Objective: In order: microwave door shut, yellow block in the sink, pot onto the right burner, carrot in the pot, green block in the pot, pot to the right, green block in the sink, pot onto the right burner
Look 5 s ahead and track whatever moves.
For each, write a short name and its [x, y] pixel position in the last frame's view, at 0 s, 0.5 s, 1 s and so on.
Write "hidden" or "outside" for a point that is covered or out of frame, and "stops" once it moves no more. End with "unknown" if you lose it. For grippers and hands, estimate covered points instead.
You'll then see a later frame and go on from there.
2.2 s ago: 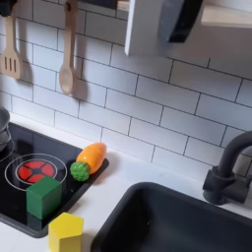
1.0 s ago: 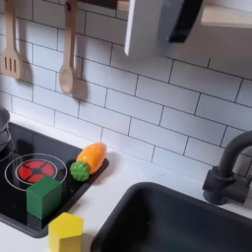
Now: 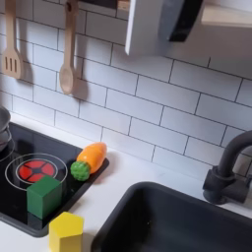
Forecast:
gripper: outside outside outside [6, 16] outside [7, 102] [24, 131] [45, 153] [57, 175] [85, 200] [128, 227]

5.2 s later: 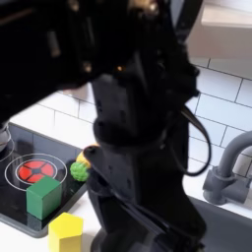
white microwave door with dark handle: [189, 28] [189, 28] [189, 27] [189, 24] [189, 20] [189, 17] [190, 14] [190, 13] [191, 11] [192, 9] [194, 9]
gripper: [143, 237] [163, 234] [185, 226] [171, 195] [153, 166] [140, 135] [137, 109] [138, 91] [140, 83] [142, 79] [144, 76]

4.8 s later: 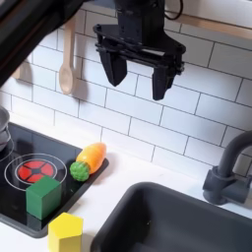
gripper: [144, 77] [146, 75] [144, 78] [120, 95] [85, 120] [58, 158] [54, 187] [64, 198] [67, 199] [67, 199] [67, 209]

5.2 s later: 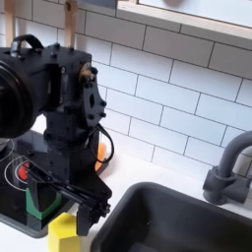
yellow pentagonal block: [66, 235] [66, 236] [67, 237] [67, 238] [69, 234] [76, 226] [98, 204] [126, 232] [170, 237] stops
gripper: [67, 210] [67, 217] [69, 224] [70, 239] [73, 238] [76, 227] [102, 206] [137, 219] [139, 222] [111, 199] [74, 180]

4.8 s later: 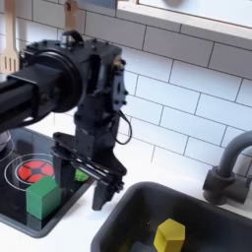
gripper: [87, 187] [56, 173] [47, 172] [35, 166] [24, 152] outside outside outside outside outside outside

